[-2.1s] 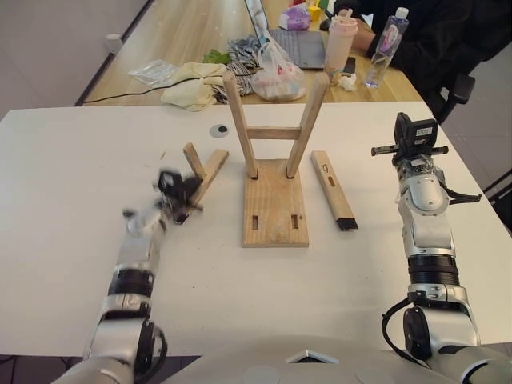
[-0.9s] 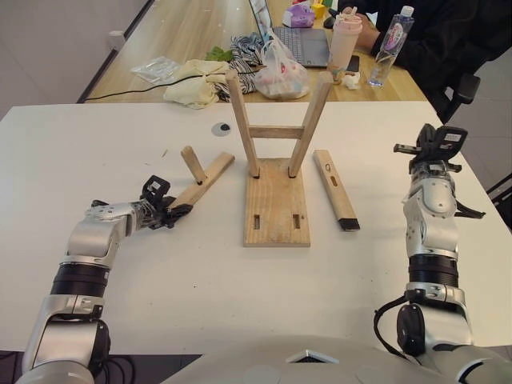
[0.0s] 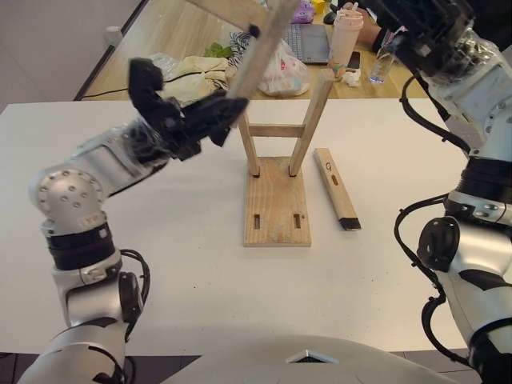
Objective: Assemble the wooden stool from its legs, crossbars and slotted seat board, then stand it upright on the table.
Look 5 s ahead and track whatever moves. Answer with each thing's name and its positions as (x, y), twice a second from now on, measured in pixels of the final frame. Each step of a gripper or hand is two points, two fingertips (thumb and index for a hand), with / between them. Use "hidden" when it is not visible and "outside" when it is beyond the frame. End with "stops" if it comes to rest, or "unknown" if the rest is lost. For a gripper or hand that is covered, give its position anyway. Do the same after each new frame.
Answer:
slotted wooden seat board with two legs: (277, 174) (277, 174) (277, 174) (277, 174) (277, 174) (277, 174) (277, 174) (276, 174) (275, 172) (272, 171) (268, 168)
wooden stool leg: (266, 46) (318, 84) (326, 111) (334, 138) (334, 157) (329, 169) (327, 174) (326, 182) (319, 191) (316, 191) (311, 188)
short wooden crossbar: (218, 4) (237, 76) (258, 106) (280, 136) (290, 154) (288, 165) (281, 177) (278, 192) (271, 216) (267, 210) (247, 201)
left gripper: (229, 93)/(248, 101) (272, 151)/(288, 167) (254, 147)/(267, 159) (237, 143)/(247, 150) (234, 144)/(243, 148) (241, 149)/(249, 153) (247, 175)/(257, 182) (256, 207)/(268, 219) (260, 212)/(271, 225) (252, 214)/(257, 223) (223, 206)/(228, 215)
right gripper: (352, 0)/(374, 0) (360, 0)/(376, 0) (356, 43)/(364, 41) (353, 86)/(353, 81) (348, 112)/(346, 107) (340, 127)/(339, 120) (332, 146)/(331, 130) (328, 166)/(327, 144) (320, 185)/(320, 162) (316, 186)/(316, 163) (309, 184)/(311, 160)
human hand: (352, 15)/(342, 12) outside outside (352, 14)/(342, 8) (352, 14)/(342, 8) (351, 15)/(342, 9) (349, 19)/(339, 12) (347, 21)/(337, 16) (346, 23)/(335, 20) (343, 22)/(332, 19) (344, 19)/(333, 16)

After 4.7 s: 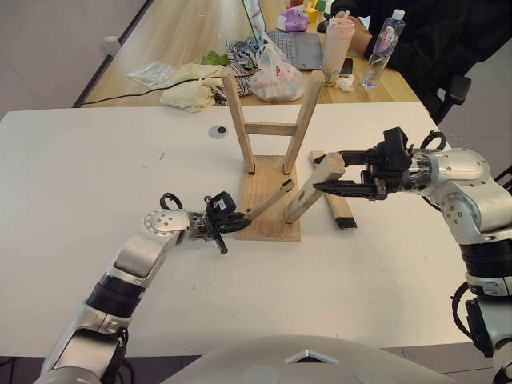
slotted wooden seat board with two legs: (270, 170) (267, 166) (259, 162) (262, 162) (265, 162) (268, 161) (272, 156) (266, 155) (258, 156) (253, 157) (252, 157)
wooden stool leg: (314, 190) (310, 186) (301, 181) (303, 180) (304, 180) (307, 178) (311, 173) (307, 172) (298, 174) (292, 175) (290, 175)
short wooden crossbar: (266, 203) (235, 200) (249, 187) (257, 182) (265, 176) (271, 174) (271, 186) (264, 178) (251, 179) (243, 181) (243, 184)
left gripper: (246, 216)/(252, 222) (208, 200)/(211, 210) (219, 179)/(221, 190) (237, 171)/(238, 181) (255, 164)/(255, 173) (267, 162)/(267, 171) (257, 186)/(260, 195) (247, 174)/(249, 185) (231, 171)/(231, 183) (222, 172)/(222, 183) (224, 173)/(223, 184)
right gripper: (313, 186)/(314, 162) (307, 182)/(309, 158) (298, 178)/(298, 153) (299, 176)/(301, 152) (301, 175)/(303, 152) (303, 173)/(306, 150) (308, 168)/(310, 145) (304, 168)/(305, 145) (295, 170)/(295, 146) (287, 172)/(288, 147) (284, 171)/(286, 147)
human hand: (343, 21)/(333, 18) (344, 18)/(333, 14) (345, 13)/(327, 15) (348, 17)/(331, 18) (351, 20)/(335, 21) (353, 23)/(339, 22) (355, 20)/(342, 18) (349, 15)/(335, 14) (346, 14)/(332, 14) stops

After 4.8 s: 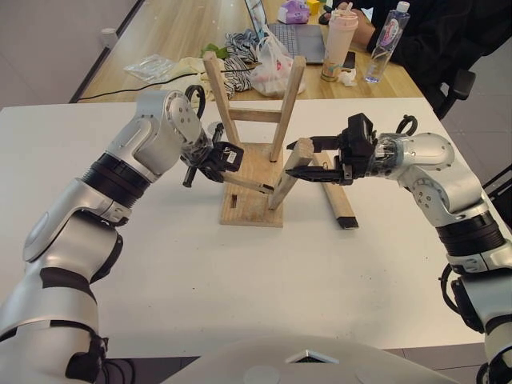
slotted wooden seat board with two legs: (253, 157) (251, 157) (250, 157) (250, 157) (250, 157) (250, 157) (251, 157) (252, 157) (254, 156) (259, 155) (264, 153)
short wooden crossbar: (244, 182) (242, 185) (240, 188) (241, 185) (240, 179) (245, 177) (247, 178) (249, 178) (251, 177) (255, 174) (260, 173)
left gripper: (225, 172)/(224, 182) (222, 175)/(221, 186) (218, 179)/(218, 190) (220, 176)/(220, 188) (219, 170)/(220, 182) (223, 168)/(224, 181) (227, 170)/(228, 182) (230, 169)/(232, 181) (233, 167)/(235, 179) (238, 165)/(240, 177) (243, 165)/(245, 177)
right gripper: (285, 171)/(286, 147) (283, 172)/(285, 147) (282, 172)/(283, 147) (282, 172)/(282, 147) (282, 172)/(282, 147) (282, 172)/(283, 147) (283, 171)/(284, 147) (284, 170)/(286, 146) (286, 169)/(288, 145) (290, 167)/(292, 143) (294, 164)/(297, 142)
human hand: (345, 14)/(330, 14) (344, 13)/(327, 14) (343, 13)/(323, 14) (342, 13)/(325, 14) (342, 13)/(328, 14) (343, 13)/(329, 14) (344, 15)/(330, 14) (346, 16)/(333, 15) (350, 17)/(337, 16) (354, 19)/(342, 17) (356, 20)/(344, 18)

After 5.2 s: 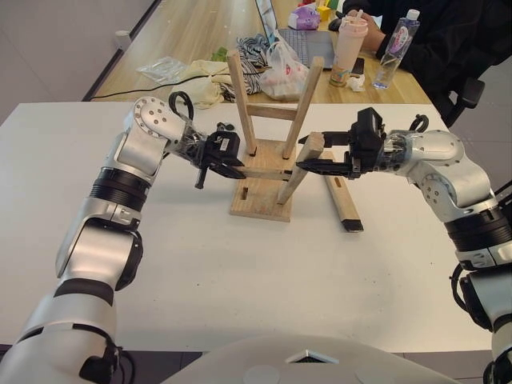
slotted wooden seat board with two legs: (266, 153) (269, 150) (270, 148) (268, 145) (264, 143) (252, 144) (238, 151) (241, 161) (245, 166) stops
wooden stool leg: (300, 169) (302, 166) (302, 165) (299, 162) (294, 161) (286, 164) (278, 169) (281, 177) (282, 185) stops
short wooden crossbar: (261, 173) (262, 170) (262, 167) (258, 164) (253, 162) (244, 166) (234, 176) (235, 184) (236, 190) stops
wooden stool leg marked 9: (336, 189) (336, 189) (336, 189) (336, 189) (336, 189) (336, 189) (336, 189) (336, 189) (336, 189) (336, 189) (344, 172)
left gripper: (244, 166)/(246, 178) (247, 162)/(248, 173) (248, 159)/(248, 169) (267, 160)/(266, 170) (288, 154)/(287, 163) (291, 141)/(290, 150) outside outside (90, 0)/(118, 0) (100, 137)/(118, 133) (115, 118)/(132, 116)
right gripper: (295, 163)/(298, 141) (297, 162)/(299, 139) (296, 160)/(299, 138) (292, 158)/(295, 136) (287, 157)/(290, 134) (279, 162)/(281, 139) (272, 170)/(271, 146) (282, 191)/(280, 168) (297, 212)/(296, 186) (331, 184)/(358, 170) (341, 186)/(364, 179)
human hand: (356, 20)/(344, 18) (356, 20)/(344, 18) (357, 19)/(345, 17) (355, 16)/(343, 13) (351, 13)/(340, 10) (346, 13)/(335, 10) (345, 15)/(333, 13) (351, 15)/(339, 12) stops

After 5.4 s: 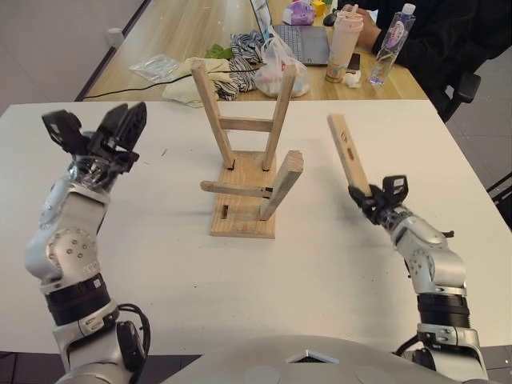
wooden stool leg marked 9: (350, 159) (290, 50) (233, 66) (213, 84) (181, 116) (149, 147) (183, 170) (184, 173) (184, 177) (189, 179) (200, 178)
left gripper: (126, 103)/(144, 102) (162, 0)/(190, 0) (174, 0)/(199, 0) (161, 17)/(182, 16) (142, 58)/(161, 56) (124, 99)/(139, 96) (162, 126)/(178, 123) (176, 136)/(186, 143) (190, 147)/(194, 163) (204, 156)/(204, 178) (218, 162)/(217, 185)
right gripper: (349, 187)/(368, 186) (304, 118)/(325, 100) (274, 150)/(286, 119) (276, 158)/(286, 127) (281, 167)/(285, 139) (286, 175)/(284, 152) stops

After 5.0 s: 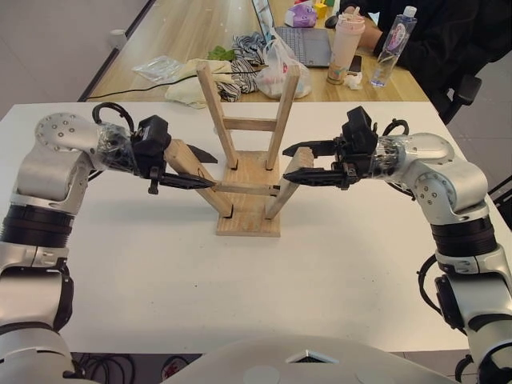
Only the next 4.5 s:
slotted wooden seat board with two legs: (249, 166) (255, 159) (266, 155) (277, 150) (281, 149) (283, 150) (285, 150) (284, 150) (279, 150) (274, 150)
wooden stool leg: (290, 182) (297, 172) (310, 166) (323, 161) (329, 158) (333, 158) (334, 158) (332, 159) (326, 160) (320, 161)
short wooden crossbar: (244, 189) (253, 178) (266, 174) (278, 170) (284, 167) (288, 167) (289, 167) (288, 168) (282, 170) (278, 170)
wooden stool leg marked 9: (200, 178) (212, 168) (225, 165) (238, 162) (244, 160) (250, 161) (255, 161) (250, 163) (244, 162) (240, 162)
left gripper: (218, 162)/(217, 185) (223, 154)/(225, 174) (236, 149)/(239, 172) (250, 144)/(254, 170) (258, 148)/(262, 166) (263, 150)/(268, 167) (267, 143)/(272, 169) (217, 117)/(230, 140) (217, 134)/(230, 147) (230, 157)/(242, 162)
right gripper: (283, 176)/(282, 153) (291, 164)/(292, 142) (305, 131)/(309, 110) (319, 98)/(326, 78) (268, 90)/(269, 77) (284, 173)/(284, 161) (283, 172)/(283, 160) (276, 171)/(272, 157) (307, 119)/(308, 109) (339, 67)/(347, 62)
human hand: (354, 18)/(342, 15) (353, 24)/(342, 21) (356, 22)/(345, 19) (359, 21)/(349, 17) (359, 19)/(349, 15) (358, 24)/(347, 21) (360, 24)/(349, 21) (354, 21)/(343, 18) (347, 21)/(336, 18) (342, 22)/(330, 18)

